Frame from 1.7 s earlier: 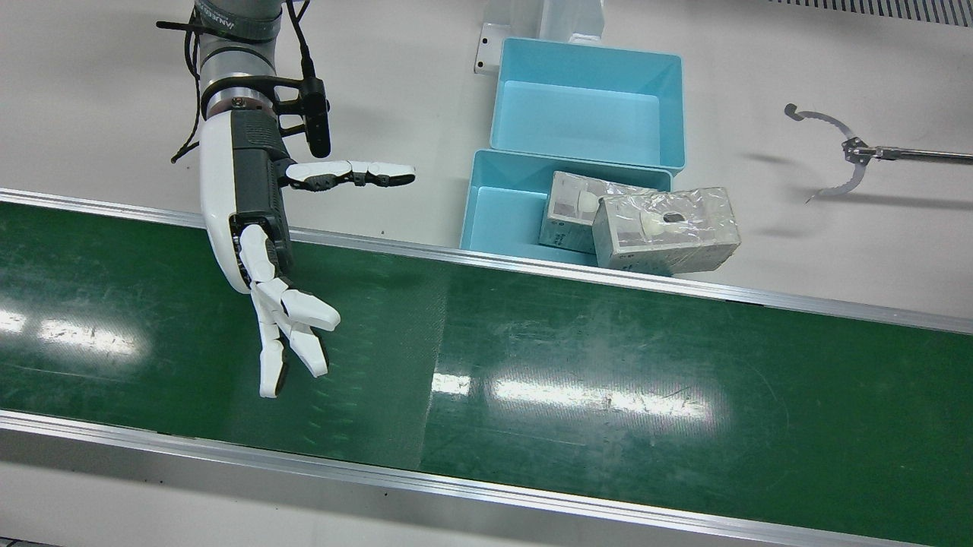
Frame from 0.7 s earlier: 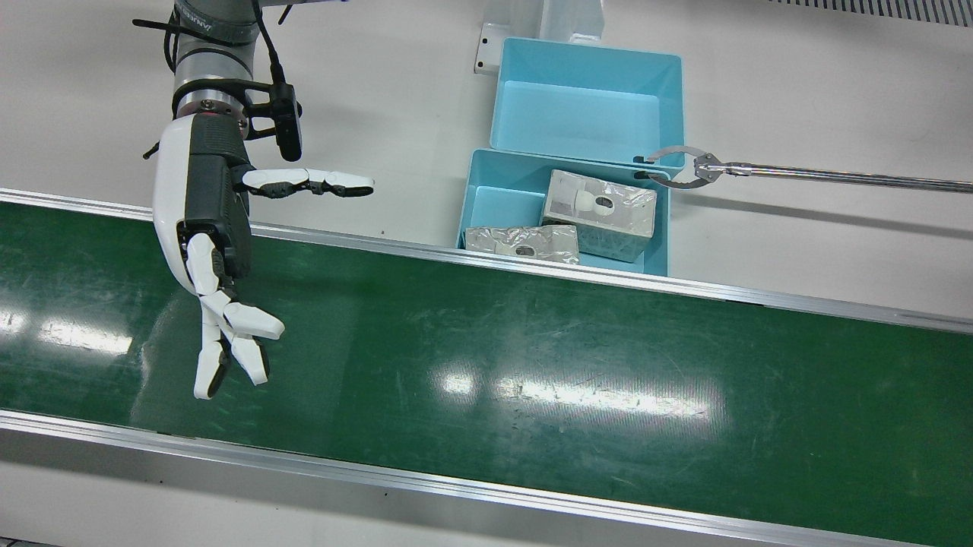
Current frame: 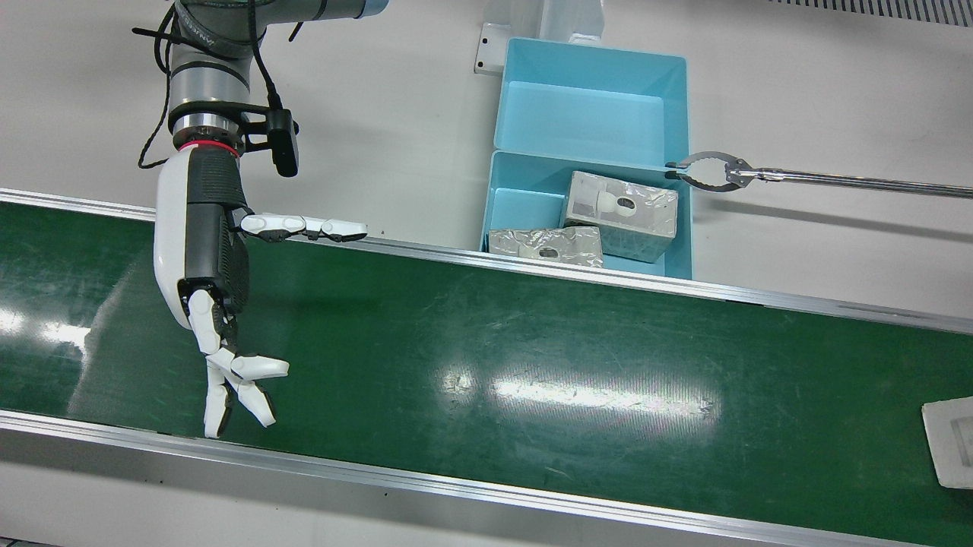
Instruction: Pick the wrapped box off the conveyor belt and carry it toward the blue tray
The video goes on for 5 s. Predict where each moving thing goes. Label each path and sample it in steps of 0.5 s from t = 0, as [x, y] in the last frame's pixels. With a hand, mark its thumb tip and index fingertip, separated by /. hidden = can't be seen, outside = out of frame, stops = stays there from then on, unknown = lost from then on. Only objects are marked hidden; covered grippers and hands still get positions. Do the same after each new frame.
white plastic-wrapped box: [955, 442] [938, 434] [916, 425] [887, 417] [851, 410] [801, 403] [752, 396] [703, 389] [655, 382] [605, 375] [555, 367]
shiny wrapped tissue pack: [620, 217] [634, 220] [643, 222] stops
shiny wrapped tissue pack: [544, 251] [559, 253] [569, 254] stops
blue two-compartment tray: [591, 163] [605, 164] [614, 166] stops
long metal grabber tool: [816, 178] [824, 180] [837, 169] [858, 139] [873, 119] stops
white five-fingered robot hand: [365, 231]/[286, 368] [370, 226]/[289, 387] [374, 224]/[293, 400] [380, 224]/[299, 401] [382, 224]/[300, 403] [378, 222]/[291, 409] [376, 225]/[290, 413] [375, 230]/[292, 416] [374, 234]/[294, 419] [380, 238]/[302, 419] [385, 242]/[310, 418]

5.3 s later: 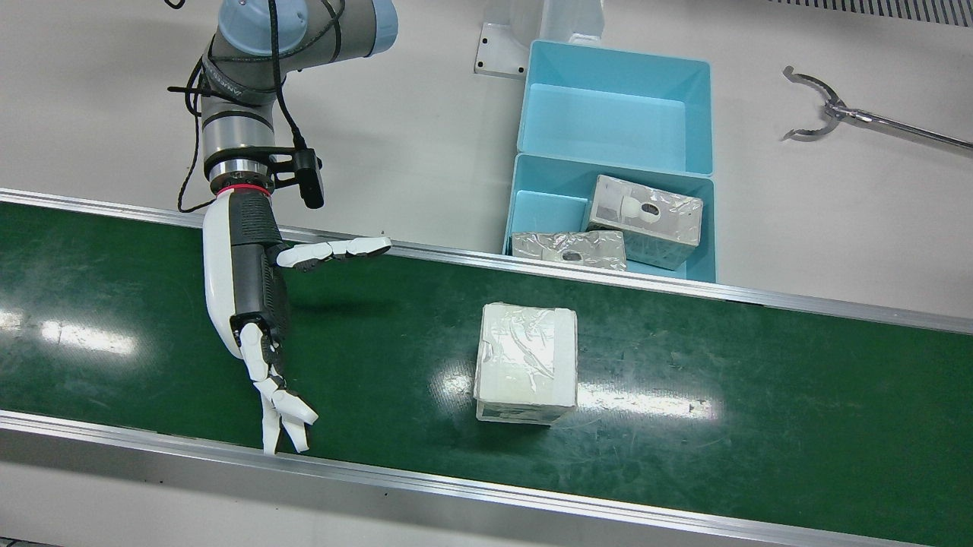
white plastic-wrapped box: [526, 363] [468, 356] [415, 349] [370, 342] [356, 309] [395, 230] [452, 176] [524, 144] [573, 126] [583, 142] [571, 168]
white five-fingered robot hand: [388, 245]/[315, 418] [396, 248]/[328, 415] [402, 252]/[336, 413] [399, 266]/[341, 399] [397, 246]/[358, 350] [406, 148]/[395, 258] [444, 90]/[453, 195] [510, 69]/[530, 161] [560, 56]/[588, 138] [592, 55]/[616, 149] [597, 64]/[607, 167]

